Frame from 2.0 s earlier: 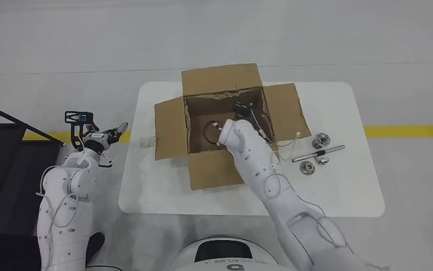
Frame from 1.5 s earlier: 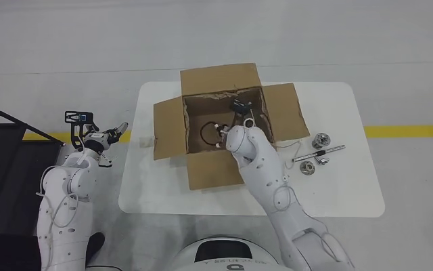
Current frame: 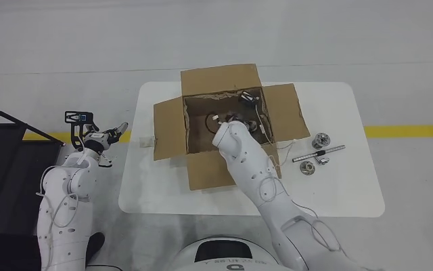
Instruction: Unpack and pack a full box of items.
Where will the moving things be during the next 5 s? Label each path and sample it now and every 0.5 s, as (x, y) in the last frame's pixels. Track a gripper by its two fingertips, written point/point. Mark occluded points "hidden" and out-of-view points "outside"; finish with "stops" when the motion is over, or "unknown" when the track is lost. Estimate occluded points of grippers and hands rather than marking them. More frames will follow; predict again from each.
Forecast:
open cardboard box: (227, 127) (227, 127) (227, 127) (227, 127) (223, 126) (220, 126) (217, 126) stops
robot's right gripper: (227, 110)/(255, 126) (226, 107)/(256, 121) (226, 110)/(249, 121) (235, 108)/(253, 115) (235, 112)/(257, 121) (226, 112)/(244, 120) (222, 117)/(235, 122) (227, 124)/(243, 129) (230, 128)/(244, 132) (228, 124)/(242, 128) (222, 127)/(238, 128)

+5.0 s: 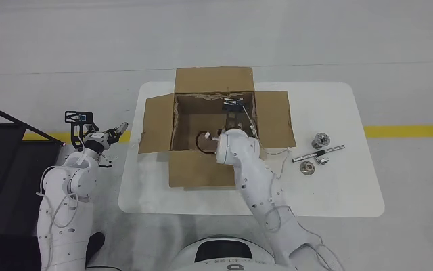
robot's right gripper: (222, 127)/(238, 128) (226, 125)/(239, 124) (229, 130)/(240, 130) (230, 131)/(242, 131) (223, 130)/(234, 130) (230, 129)/(241, 130) (232, 126)/(244, 128) (233, 128)/(243, 130) (232, 130)/(240, 131) (232, 129)/(234, 129) (219, 128)/(219, 128)

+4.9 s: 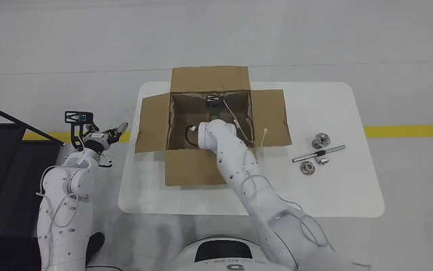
silver metal ring: hidden hidden hidden hidden hidden hidden hidden (259, 118) (297, 136) (344, 159) (352, 167)
robot's right gripper: (220, 125)/(220, 125) (218, 127)/(219, 127) (223, 126)/(235, 128) (227, 129)/(237, 130) (229, 131)/(238, 132) (232, 128)/(233, 128) (232, 123)/(232, 124) (251, 112)/(251, 112) (283, 130)/(284, 130) (341, 151)/(341, 152) (354, 168)/(355, 168)

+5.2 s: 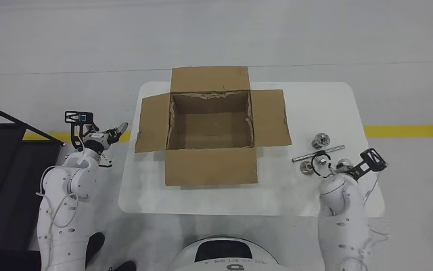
robot's right gripper: (350, 167)/(351, 167) (343, 169)/(343, 169) (337, 164)/(344, 169) (341, 144)/(350, 154) (334, 132)/(353, 161) (333, 132)/(353, 162) (334, 132)/(354, 162) (345, 147)/(367, 173) (353, 156)/(366, 170) (353, 156)/(366, 170) (351, 156)/(369, 175)

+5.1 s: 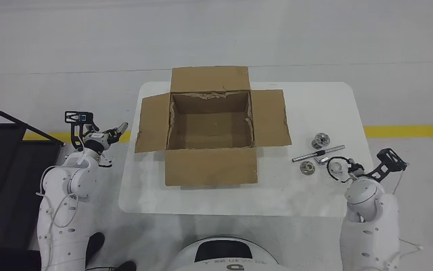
silver metal ring: (336, 167) (336, 167) (336, 167) hidden (351, 168) (354, 172) (336, 158) (319, 143) (303, 122) (227, 120) (218, 119)
robot's right gripper: (349, 157)/(372, 181) (334, 160)/(363, 183) (336, 162)/(351, 173) (340, 164)/(344, 167) (356, 169)/(356, 170) (357, 173)/(358, 173) (346, 158)/(346, 158) (316, 144)/(317, 144) (302, 123)/(302, 123) (230, 119)/(231, 119) (222, 118)/(223, 118)

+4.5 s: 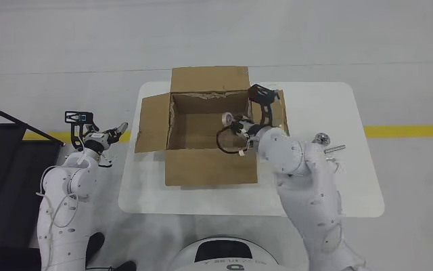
silver metal ring: (227, 120) (218, 119) hidden hidden (230, 128) stops
cylindrical metal hub with holes: (321, 141) (321, 141) (321, 141) (321, 141) (321, 141) (321, 141) (321, 141) (321, 141) (321, 136) (320, 135) (323, 130)
robot's right gripper: (230, 119)/(231, 119) (222, 118)/(223, 118) (227, 118)/(227, 118) (227, 119)/(230, 120) (229, 112)/(236, 115) (328, 127)/(332, 142) (319, 120)/(327, 152) (319, 116)/(329, 145) (318, 115)/(331, 148) (319, 115)/(332, 144) (323, 123)/(329, 138)

